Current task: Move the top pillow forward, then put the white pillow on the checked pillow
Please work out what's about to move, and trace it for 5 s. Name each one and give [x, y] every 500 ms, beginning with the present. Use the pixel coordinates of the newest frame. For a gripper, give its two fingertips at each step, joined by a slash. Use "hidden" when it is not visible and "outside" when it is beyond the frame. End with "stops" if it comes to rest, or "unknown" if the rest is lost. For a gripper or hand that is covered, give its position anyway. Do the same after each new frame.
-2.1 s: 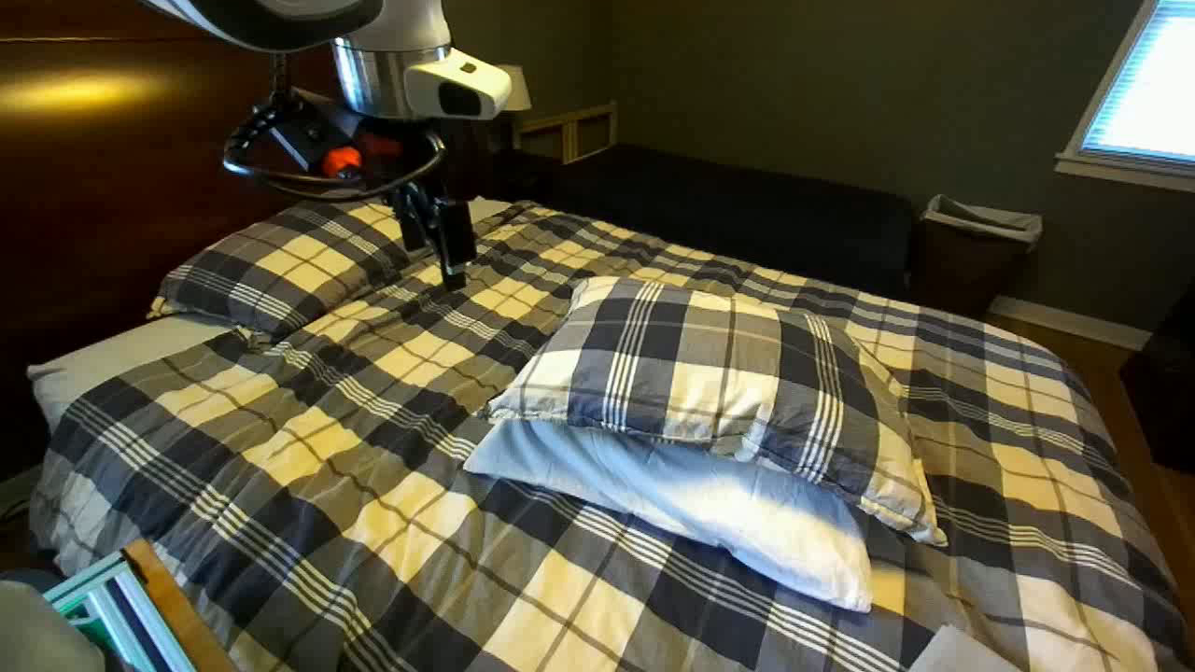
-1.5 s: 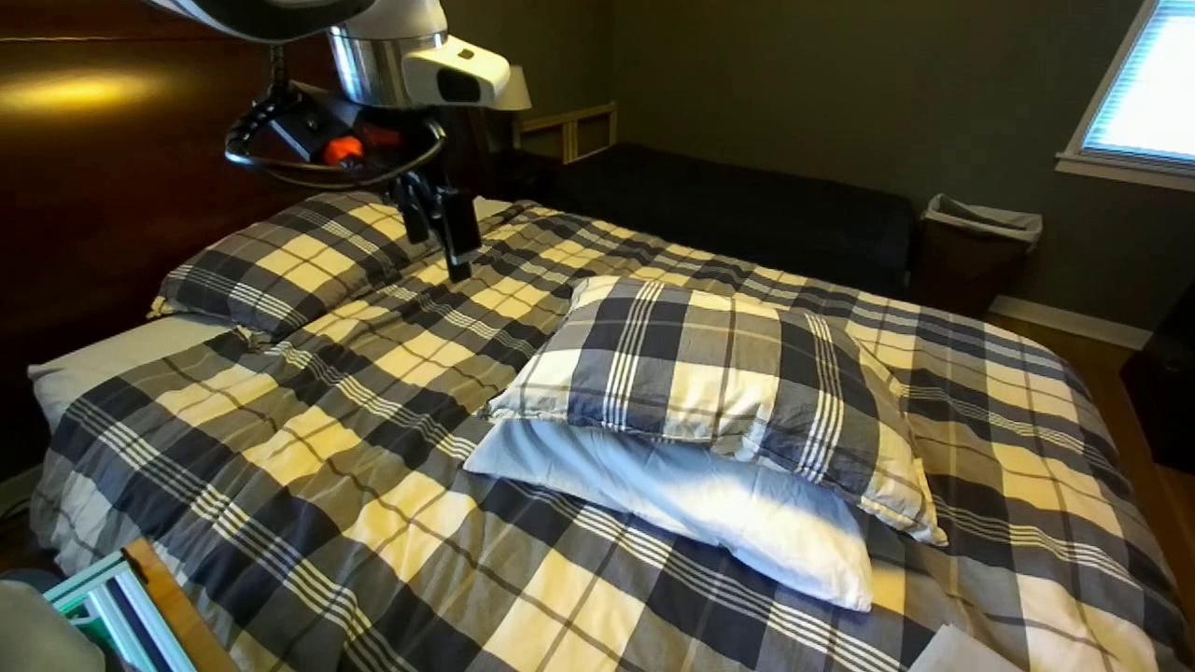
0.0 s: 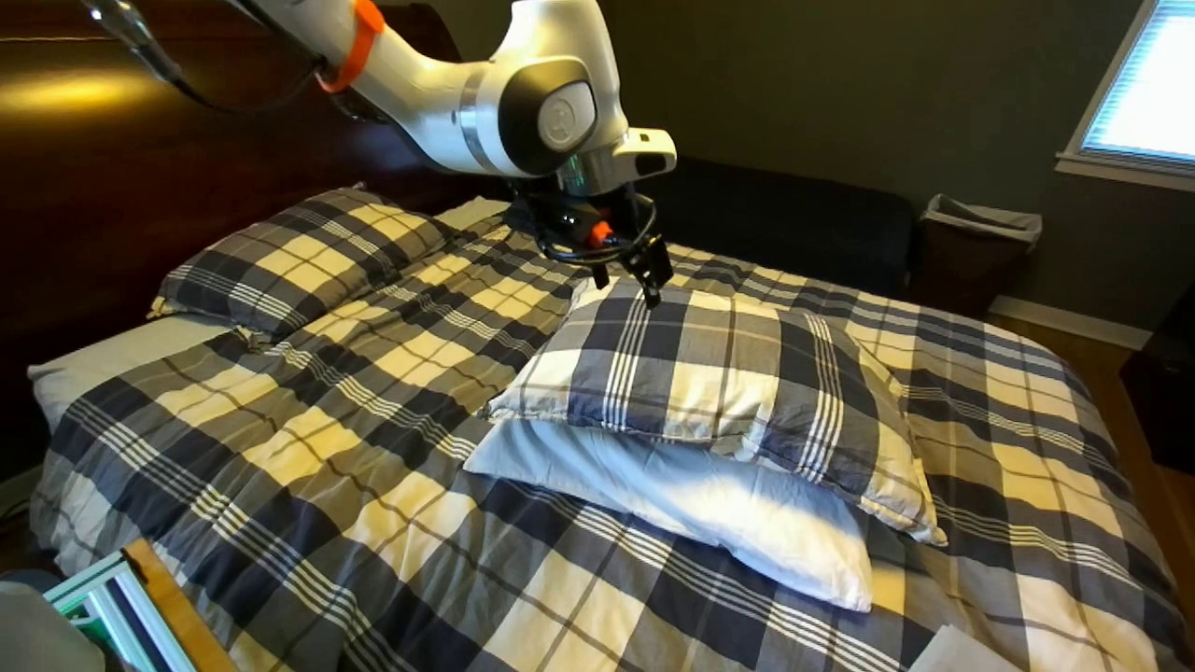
checked pillow: [721, 385] [721, 385] [721, 385] [721, 385] [721, 385] [721, 385] [721, 385] [720, 391] [710, 399] [697, 404] [685, 409]
gripper: [654, 306]/[606, 289] [616, 348]/[575, 327] [539, 392]/[507, 365] [527, 405]/[496, 377] [521, 405]/[491, 378] [528, 418]/[503, 396] [513, 425]/[505, 419] [497, 456]/[495, 454] [476, 477]/[473, 476] [434, 480]/[431, 479] [434, 460]/[433, 458]

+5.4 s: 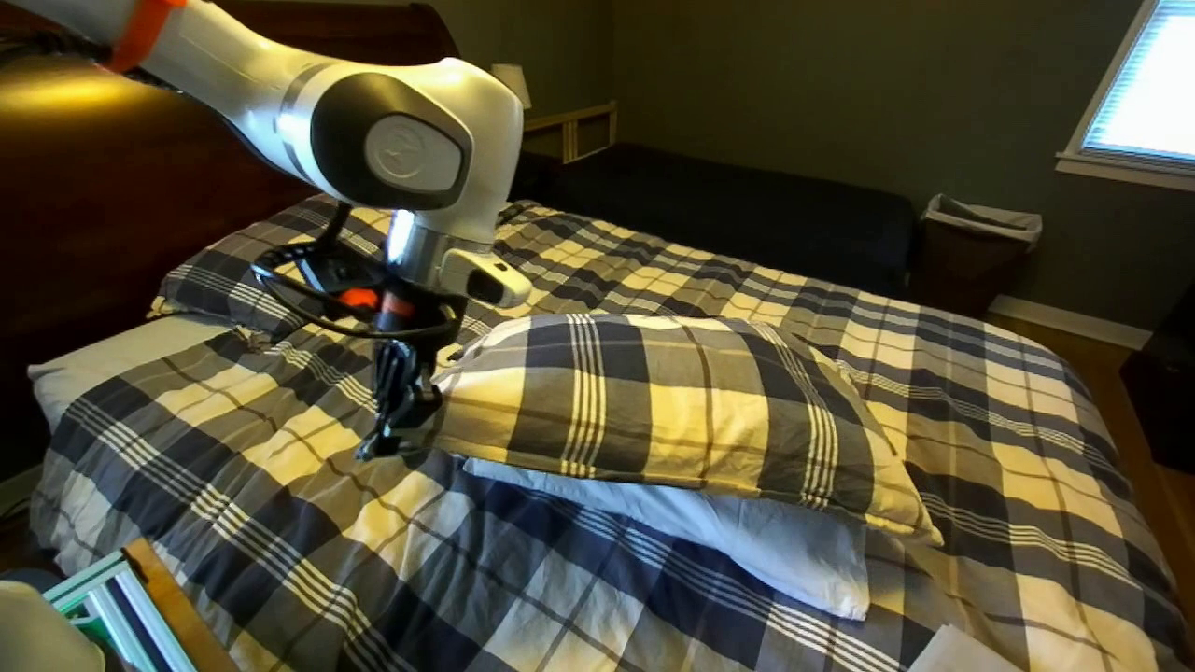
checked pillow: [676, 413] [646, 423] [625, 437] [588, 457] [566, 469] [566, 481] [540, 493] [498, 505] [472, 513] stops
gripper: [389, 455]/[387, 452] [331, 425]/[329, 423] [315, 442]/[315, 439] [232, 480]/[233, 477] [219, 487]/[220, 484] [238, 508]/[239, 505] [216, 513]/[218, 510] [147, 497]/[148, 494] [119, 502]/[121, 500] [122, 505]/[123, 502] [107, 539]/[108, 536]

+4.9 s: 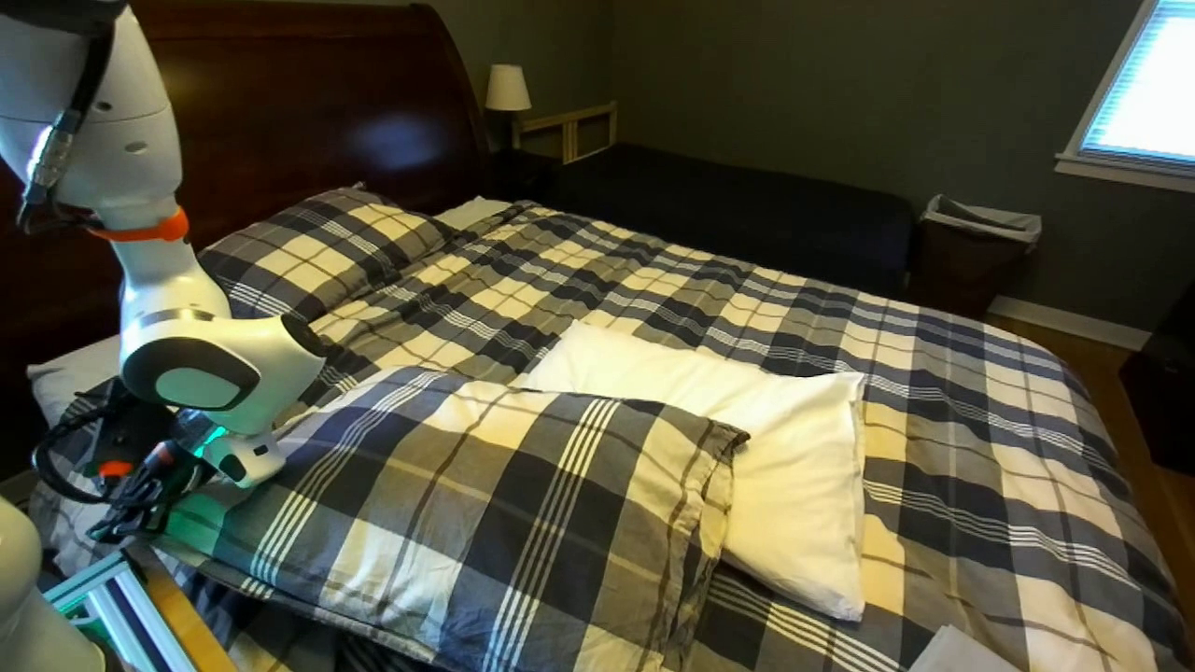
gripper: [108, 538]/[108, 535] [111, 532]/[111, 527] [70, 517]/[67, 480] [89, 513]/[89, 461] [119, 498]/[122, 446] [304, 452]/[317, 400] [299, 447]/[309, 395] [402, 378]/[392, 333] [474, 364]/[455, 326] [488, 363]/[467, 327] [540, 350]/[507, 324]

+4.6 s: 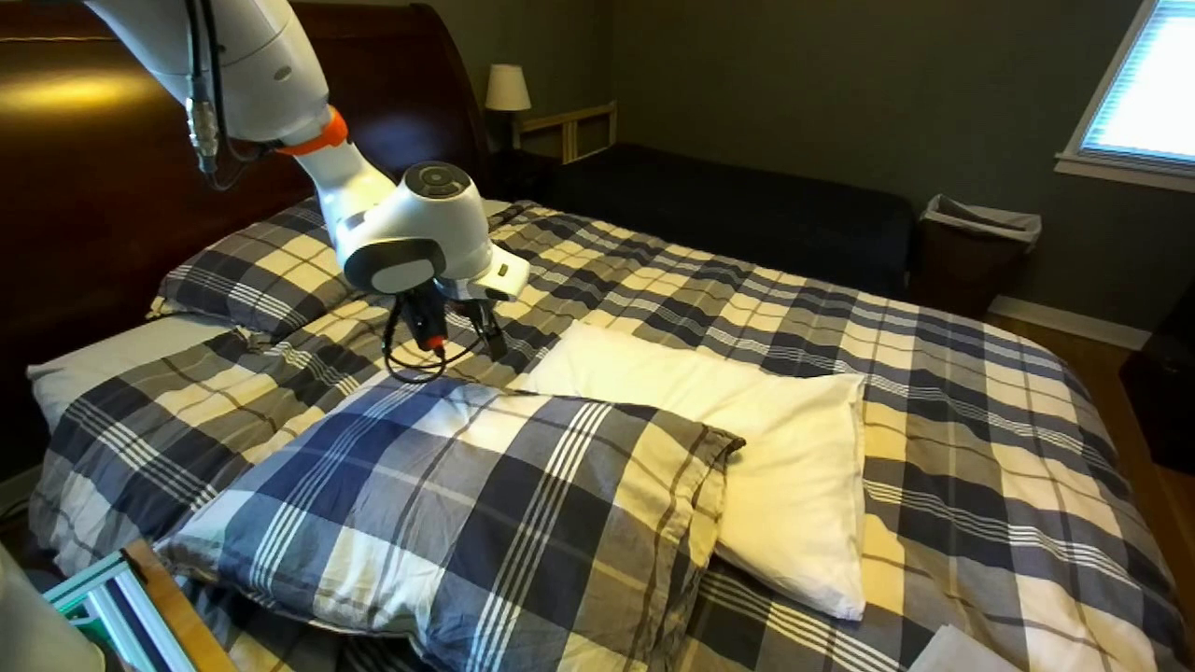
white pillow: [687, 455] [687, 455] [687, 455] [687, 455] [688, 455] [692, 452] [700, 443] [710, 422] [721, 397] [732, 378] [743, 370]
gripper: [497, 356]/[476, 320] [544, 352]/[509, 329] [556, 354]/[519, 339] [560, 370]/[525, 361] [570, 386]/[542, 381] [563, 376]/[555, 372] [585, 341]/[583, 340] [634, 279]/[632, 277] [666, 230]/[664, 229] [666, 238]/[664, 236] [703, 223]/[701, 222]

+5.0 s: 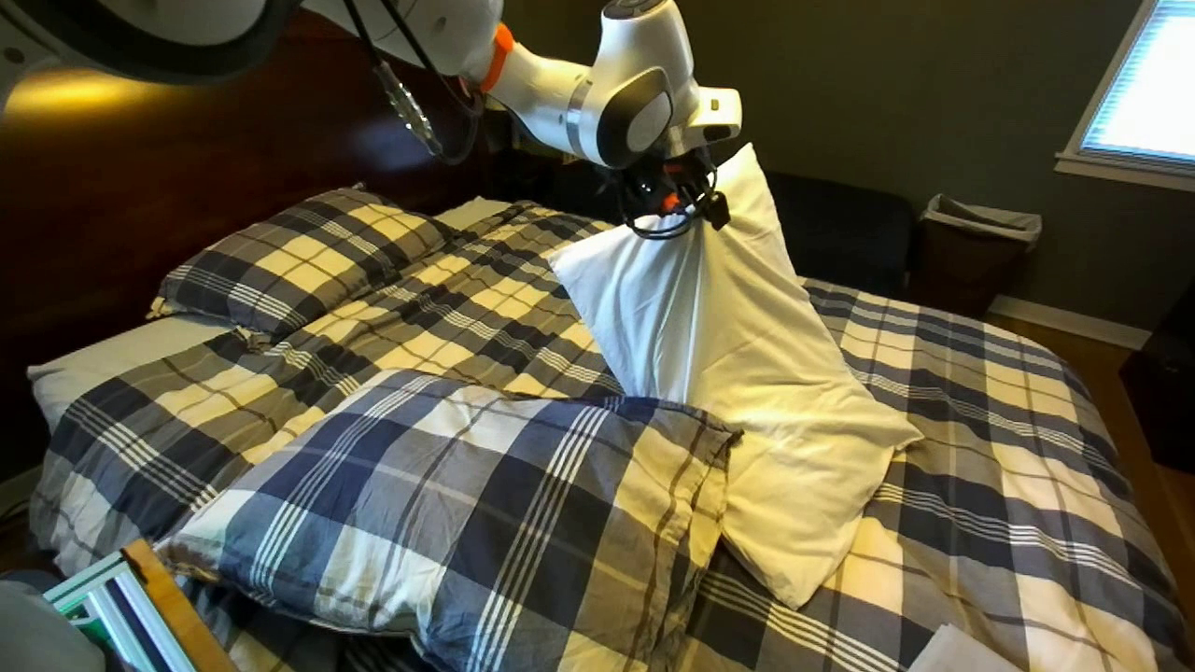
white pillow: [743, 370] [780, 352] [796, 345] [766, 348] [702, 354] [657, 358] [645, 366] [594, 367] [519, 359] [448, 352] [419, 366]
gripper: [703, 223]/[701, 222] [799, 185]/[796, 184] [843, 167]/[838, 167] [819, 146]/[814, 147] [734, 144]/[729, 145] [683, 166]/[678, 166] [677, 173]/[672, 173] [583, 187]/[578, 187] [478, 162]/[472, 162] [406, 159]/[400, 159] [338, 180]/[333, 179]

